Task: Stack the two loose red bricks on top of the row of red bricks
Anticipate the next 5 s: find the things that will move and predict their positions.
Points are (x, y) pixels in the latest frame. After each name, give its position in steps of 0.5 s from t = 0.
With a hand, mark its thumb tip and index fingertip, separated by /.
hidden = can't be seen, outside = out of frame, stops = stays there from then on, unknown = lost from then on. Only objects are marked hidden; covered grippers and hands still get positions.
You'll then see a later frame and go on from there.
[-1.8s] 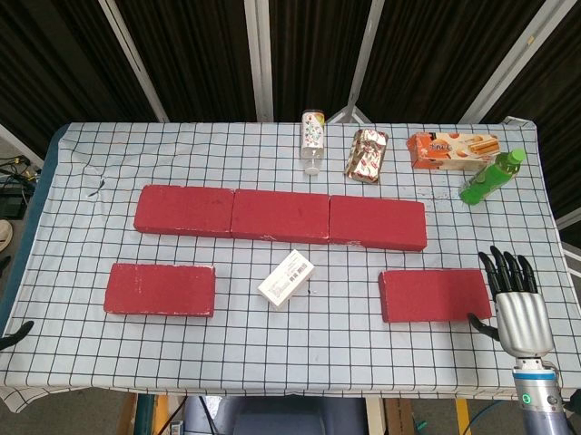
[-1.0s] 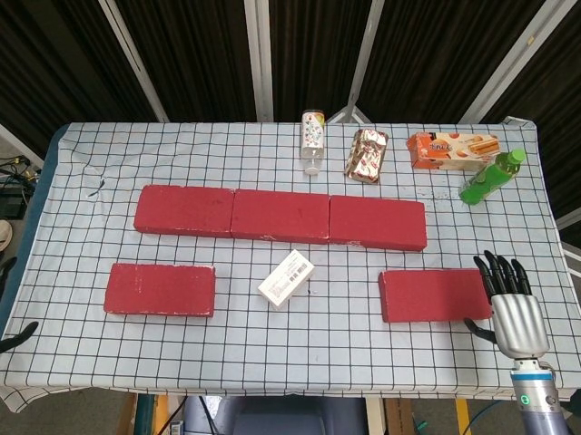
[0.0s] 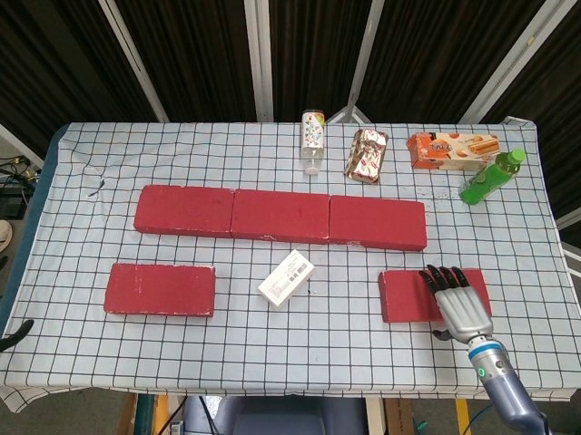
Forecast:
red brick: (435, 295) (435, 295) (435, 295) (435, 295) (435, 295) (431, 295) (422, 266) (390, 236) (343, 218) (324, 212) (323, 210)
right hand: (433, 332)/(420, 272) (429, 323)/(415, 264) (429, 320)/(411, 264) (428, 322)/(408, 266) (428, 322)/(408, 266) (423, 321)/(406, 267) (412, 294)/(394, 238) (374, 261)/(363, 205) (327, 241)/(320, 184) (309, 233)/(302, 177) (308, 232)/(300, 177)

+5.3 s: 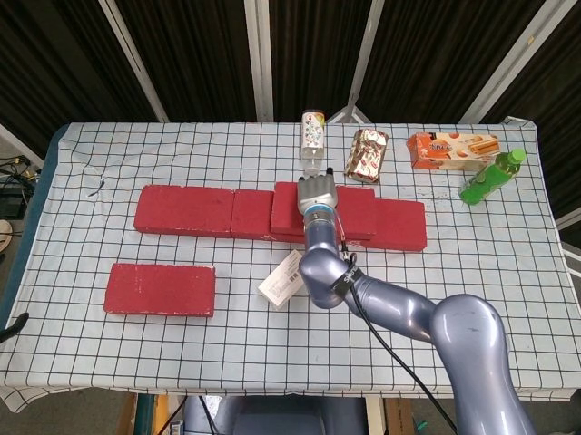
left hand: (27, 314)/(0, 254) (25, 314)/(0, 254) (26, 314)/(0, 254) (25, 314)/(0, 254) (25, 314)/(0, 254) (25, 314)/(0, 254) (25, 314)/(0, 254) (28, 312)/(0, 252) (44, 315)/(15, 254) (67, 325)/(45, 261) (94, 335)/(93, 270)
right hand: (308, 233)/(300, 178) (307, 236)/(300, 180) (308, 236)/(300, 180) (309, 235)/(301, 179) (308, 235)/(300, 180) (307, 234)/(300, 179) (306, 235)/(299, 178) (310, 225)/(300, 164) (372, 237)/(368, 169) (453, 280)/(464, 208) (473, 339)/(491, 271)

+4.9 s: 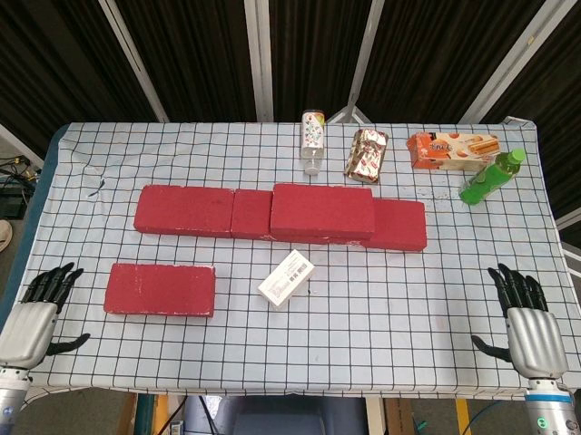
red brick: (160, 290) (160, 290) (160, 290) (160, 290) (161, 289) (161, 289) (162, 288) (164, 268) (167, 233) (177, 208) (198, 204)
left hand: (89, 335)/(83, 270) (115, 333)/(133, 268) (137, 316)/(158, 255) (147, 316)/(168, 258) (153, 314)/(174, 259) (153, 314)/(175, 260) (156, 313)/(177, 259) (157, 293)/(180, 240) (159, 258)/(183, 204) (171, 232)/(195, 179) (190, 224)/(214, 174)
right hand: (472, 337)/(489, 269) (478, 344)/(497, 277) (477, 346)/(494, 278) (476, 344)/(494, 277) (476, 343)/(494, 277) (479, 342)/(497, 275) (479, 341)/(499, 275) (481, 340)/(502, 275) (484, 339)/(506, 274) (488, 335)/(512, 273) (495, 331)/(523, 270)

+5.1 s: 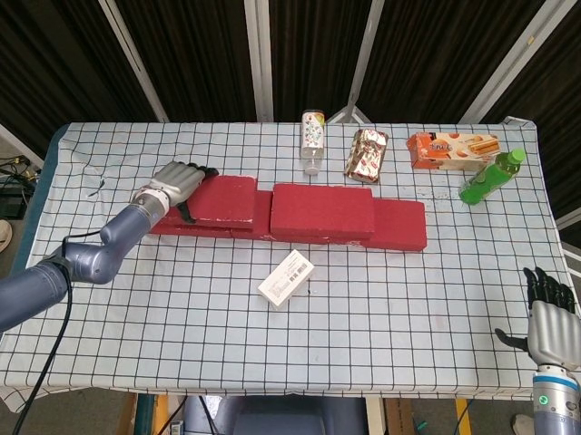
red brick: (202, 203) (212, 202) (219, 204) (221, 205) (219, 206) (221, 207) stops
left hand: (194, 222)/(218, 173) (203, 221)/(227, 173) (209, 223)/(233, 176) (212, 223)/(236, 177) (210, 225)/(235, 180) (213, 226)/(237, 180) (213, 225)/(237, 178) (214, 224)/(237, 177) (215, 224)/(239, 177) (215, 223)/(240, 175) (199, 220)/(222, 167)
right hand: (497, 330)/(525, 269) (497, 329)/(526, 269) (499, 328)/(529, 268) (500, 329)/(532, 268) (501, 329)/(533, 268) (502, 329)/(535, 268) (504, 329)/(537, 269) (505, 329)/(538, 269) (505, 329)/(538, 269) (506, 329)/(539, 270) (497, 329)/(524, 268)

